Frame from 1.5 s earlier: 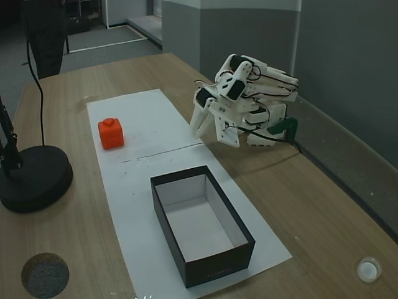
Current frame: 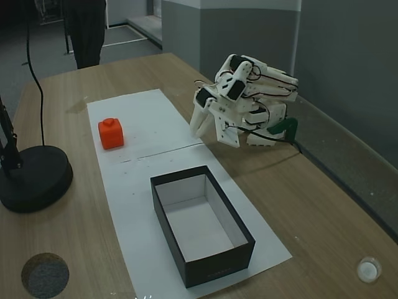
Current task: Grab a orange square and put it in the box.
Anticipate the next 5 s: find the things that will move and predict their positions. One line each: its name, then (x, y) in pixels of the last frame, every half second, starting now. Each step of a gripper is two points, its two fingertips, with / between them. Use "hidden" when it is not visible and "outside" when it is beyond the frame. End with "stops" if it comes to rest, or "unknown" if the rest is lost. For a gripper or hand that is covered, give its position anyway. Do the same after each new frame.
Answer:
orange cube: (111, 134) (111, 134) (111, 134) (111, 134) (111, 134) (111, 134) (115, 133) (129, 94) (156, 67) (203, 124) (194, 166)
white robot gripper: (192, 135)/(197, 137) (164, 89)/(177, 109) (134, 83)/(156, 103) (102, 104)/(135, 110) (87, 111)/(122, 119) (93, 125)/(124, 128) (102, 132)/(124, 133) (118, 90)/(141, 94) (145, 60)/(168, 65) (195, 125)/(209, 120) (184, 171)/(198, 161)

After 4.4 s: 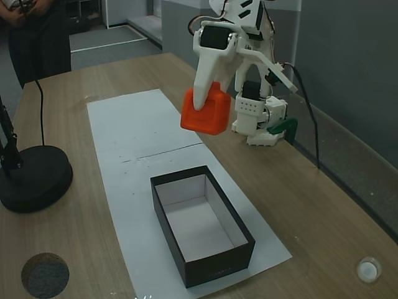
orange cube: (206, 109) (196, 161) (187, 180) (189, 196) (190, 203) stops
white robot gripper: (198, 109)/(211, 105) (187, 165)/(201, 155) (175, 182)/(191, 171) (166, 168)/(181, 160) (143, 95)/(149, 97) outside (223, 8)/(223, 12) (201, 29)/(201, 33) (179, 50)/(179, 55) (180, 82)/(181, 86) (188, 119)/(192, 121)

